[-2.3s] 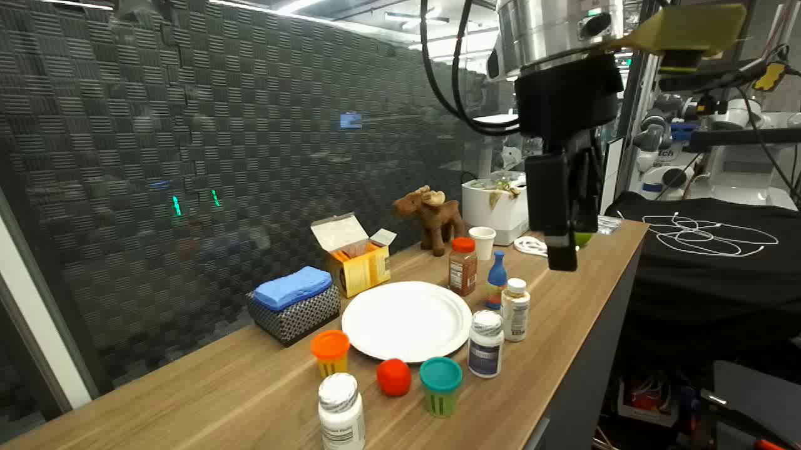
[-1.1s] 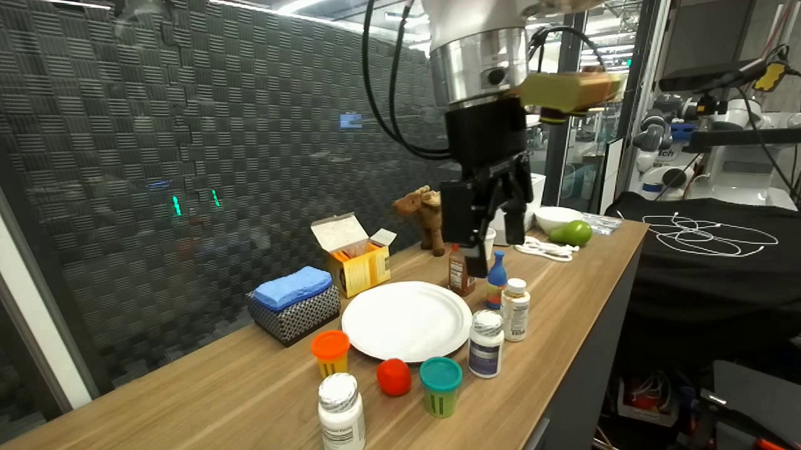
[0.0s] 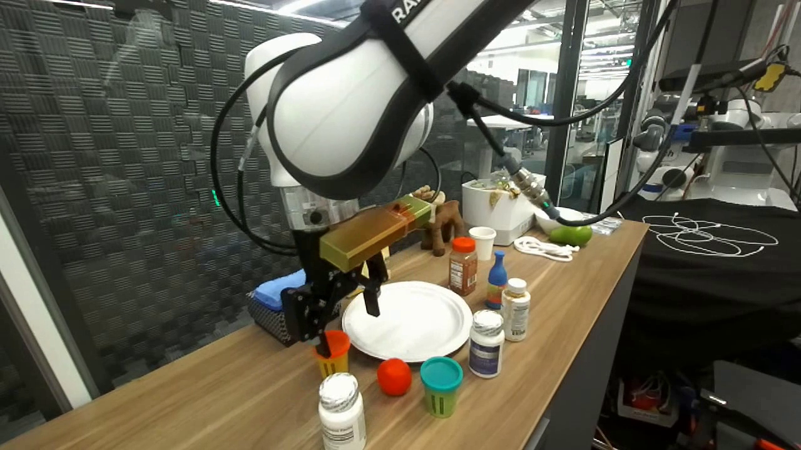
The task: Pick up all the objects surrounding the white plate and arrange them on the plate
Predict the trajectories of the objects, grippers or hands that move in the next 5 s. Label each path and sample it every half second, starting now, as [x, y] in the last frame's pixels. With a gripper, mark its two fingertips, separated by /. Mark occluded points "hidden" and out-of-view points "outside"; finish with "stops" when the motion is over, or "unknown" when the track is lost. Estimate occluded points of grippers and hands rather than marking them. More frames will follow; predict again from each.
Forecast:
yellow tub with orange lid: [330, 354] [330, 354] [330, 354] [329, 342] [346, 297] [368, 288] [389, 293] stops
gripper: [373, 315]/[328, 352] [344, 306]/[293, 340] [354, 341]/[307, 379] [343, 331]/[316, 350] [351, 281]/[326, 295] [391, 274]/[369, 287] [401, 284]/[380, 295] [406, 285]/[377, 299] [395, 264]/[354, 281] [368, 288]/[318, 317] [364, 333]/[317, 384]

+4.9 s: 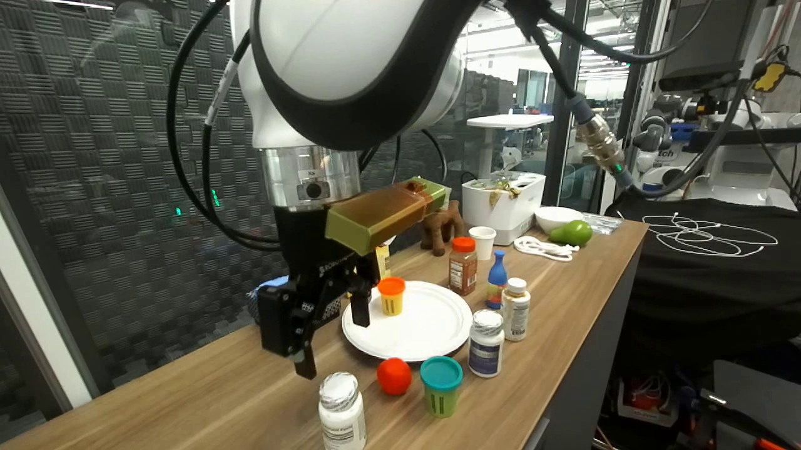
white pill bottle with black text: [342, 415] [342, 415] [342, 415] [342, 415] [341, 414] [337, 372] [347, 346] [359, 326] [371, 306] stops
gripper: [360, 325]/[310, 372] [375, 350]/[337, 410] [376, 365]/[348, 432] [358, 359]/[327, 423] [353, 382]/[338, 418] [348, 351]/[333, 378] [368, 270]/[352, 286] [389, 279]/[374, 293] [386, 286]/[370, 300] [386, 284]/[362, 301] [386, 258]/[345, 281]

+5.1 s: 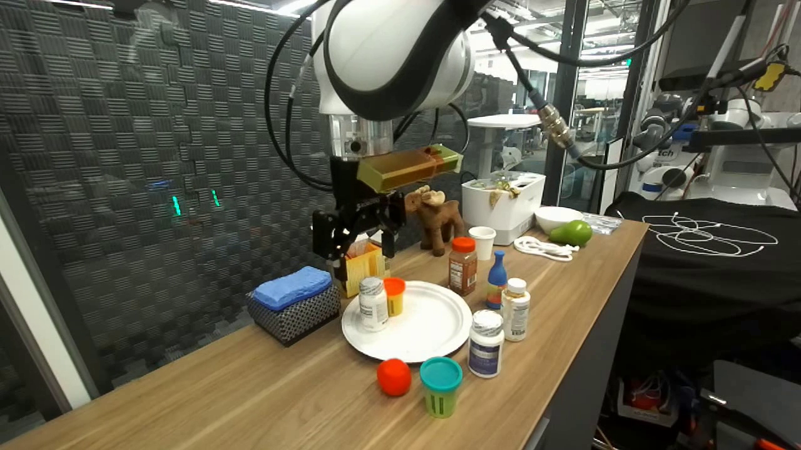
green tub with teal lid: [441, 386] [441, 386] [441, 386] [441, 386] [441, 386] [440, 386] [438, 384] [422, 346] [402, 315] [396, 319] [386, 325]
gripper: [387, 257]/[344, 279] [419, 293]/[371, 324] [462, 340]/[430, 388] [456, 341]/[436, 391] [455, 352]/[446, 405] [444, 354]/[437, 396] [439, 360]/[434, 389] [426, 324]/[410, 349] [412, 291]/[389, 308] [406, 307]/[382, 323] [398, 313]/[373, 327]

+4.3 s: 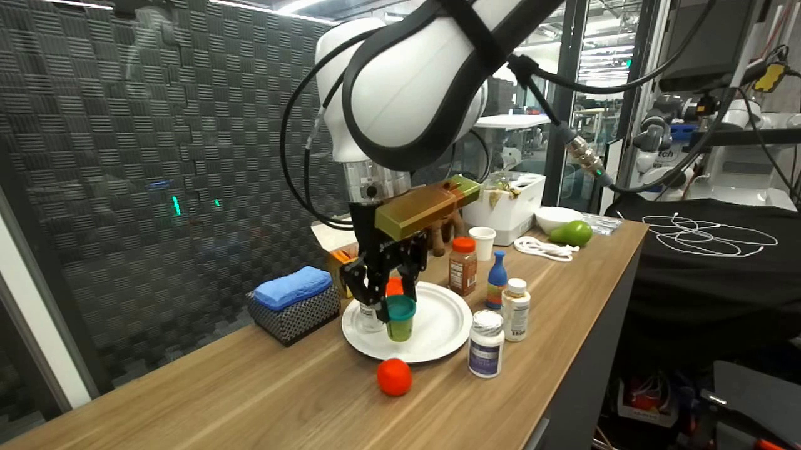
green tub with teal lid: [399, 318] [389, 323] [379, 328] stops
white pill bottle with purple label: [486, 345] [486, 345] [486, 345] [486, 345] [486, 345] [486, 345] [486, 345] [486, 344] [487, 336] [474, 317] [457, 293]
gripper: [409, 301]/[386, 318] [402, 311]/[377, 327] [391, 315]/[364, 329] [400, 305]/[353, 327] [419, 281]/[374, 304] [461, 269]/[427, 298] [490, 291]/[464, 323] [497, 302]/[474, 335] [489, 311]/[478, 327] [483, 287]/[471, 302] [461, 267]/[448, 278]

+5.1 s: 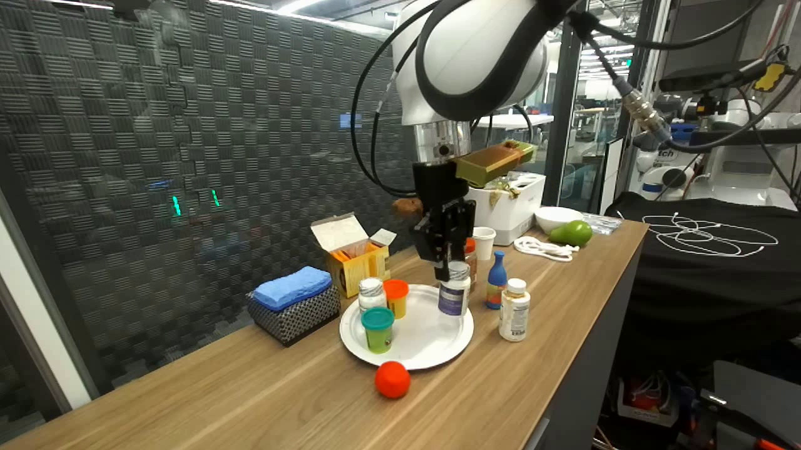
white pill bottle with purple label: [454, 290] [439, 292] [425, 294] stops
gripper: [459, 268]/[445, 279] [437, 273]/[423, 284] [430, 274]/[416, 285] [432, 259]/[404, 281] [442, 213]/[404, 235] [504, 219]/[459, 238] [538, 253]/[495, 270] [540, 270]/[496, 282] [544, 289]/[500, 301] [526, 293]/[507, 299] [517, 292]/[517, 292]

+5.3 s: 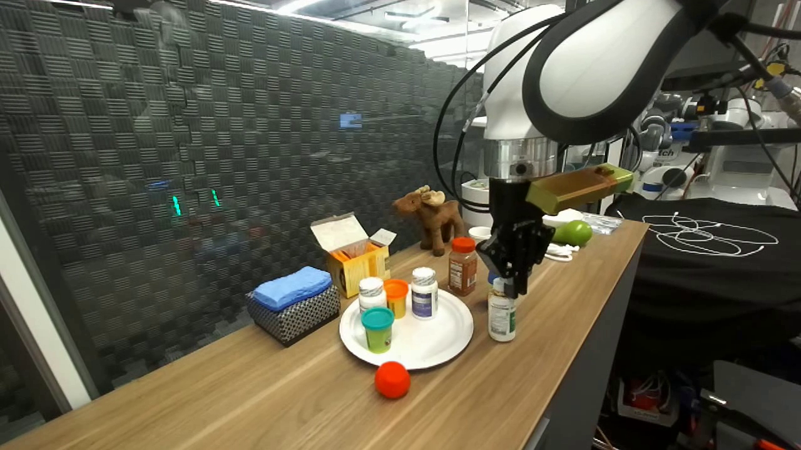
white pill bottle with green and tan label: [502, 310] [502, 312] [502, 312] [502, 312] [502, 312] [502, 308] [477, 286] [438, 292] [421, 299] [405, 306] [399, 309]
gripper: [520, 293]/[513, 296] [526, 280]/[497, 298] [524, 269]/[487, 291] [518, 273]/[483, 294] [508, 285]/[494, 294] [507, 282]/[495, 289] [481, 253]/[469, 260] [441, 264]/[430, 272] [414, 274]/[403, 282] [403, 281]/[390, 290] [409, 256]/[378, 277]

